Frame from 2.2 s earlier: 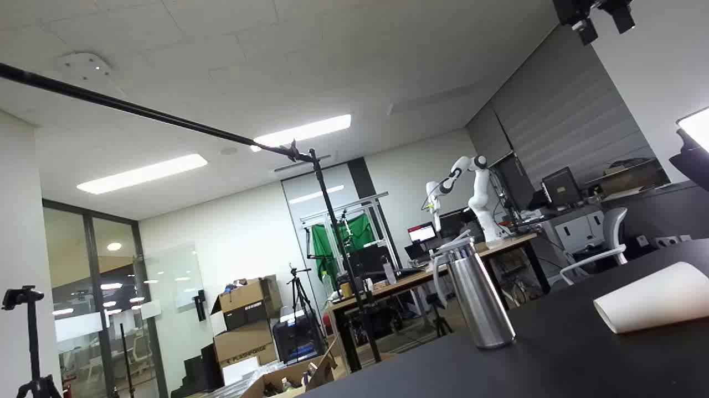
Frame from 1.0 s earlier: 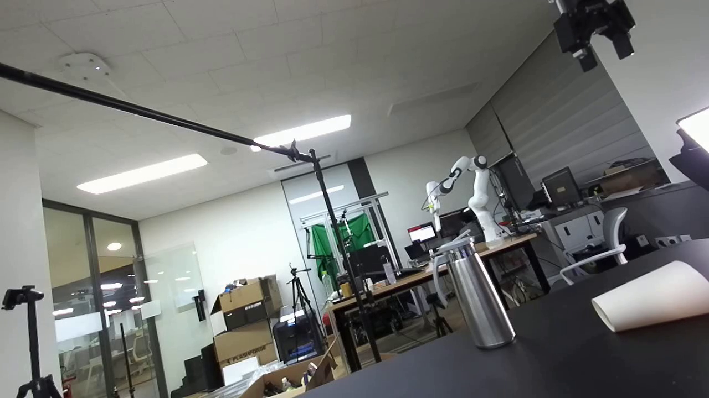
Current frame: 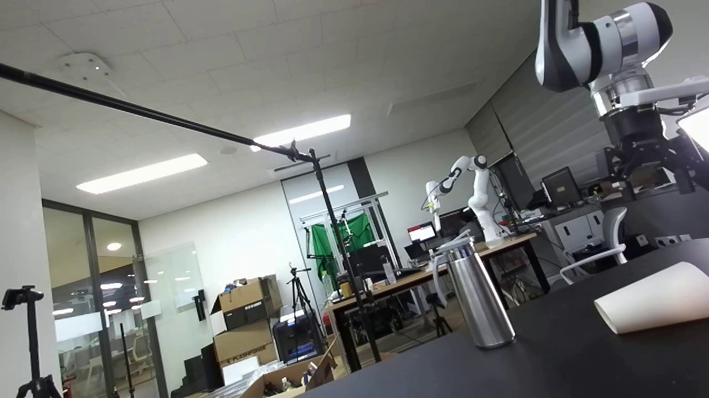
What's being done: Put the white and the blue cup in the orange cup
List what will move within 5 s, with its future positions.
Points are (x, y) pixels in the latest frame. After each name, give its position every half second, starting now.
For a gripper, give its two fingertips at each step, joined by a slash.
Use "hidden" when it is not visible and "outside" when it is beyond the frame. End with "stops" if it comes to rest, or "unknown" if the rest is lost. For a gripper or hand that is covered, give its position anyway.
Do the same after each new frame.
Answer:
white cup: (656, 298) (656, 298) (656, 299) (653, 299) (651, 300) (647, 288) (643, 276) (654, 269) (675, 266) (672, 252) (661, 217)
gripper: (686, 193)/(634, 202) (688, 209)/(635, 215) (702, 231)/(645, 236) outside/(662, 269) (708, 285)/(650, 284) (671, 287)/(646, 287) (638, 267)/(638, 267) (634, 243)/(634, 243) (656, 248)/(656, 248) (659, 237)/(659, 237) (656, 223)/(656, 223)

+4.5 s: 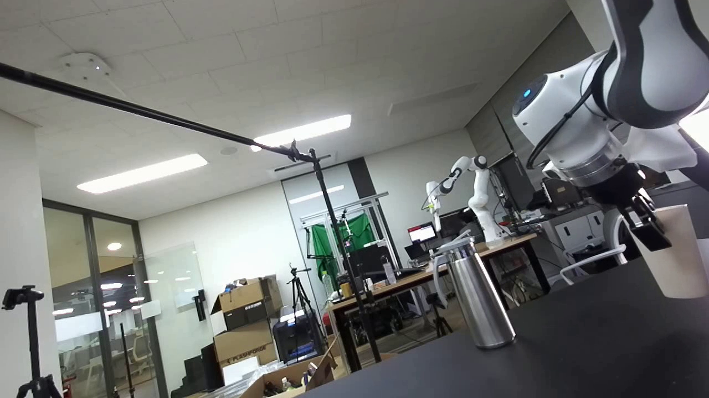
white cup: (671, 251) (661, 215) (650, 178) (655, 145) (689, 122) hidden hidden hidden hidden hidden hidden
gripper: (659, 237)/(659, 237) (654, 221)/(654, 221) (632, 168)/(632, 168) (637, 134)/(637, 134) (690, 105)/(690, 105) outside outside outside outside outside outside

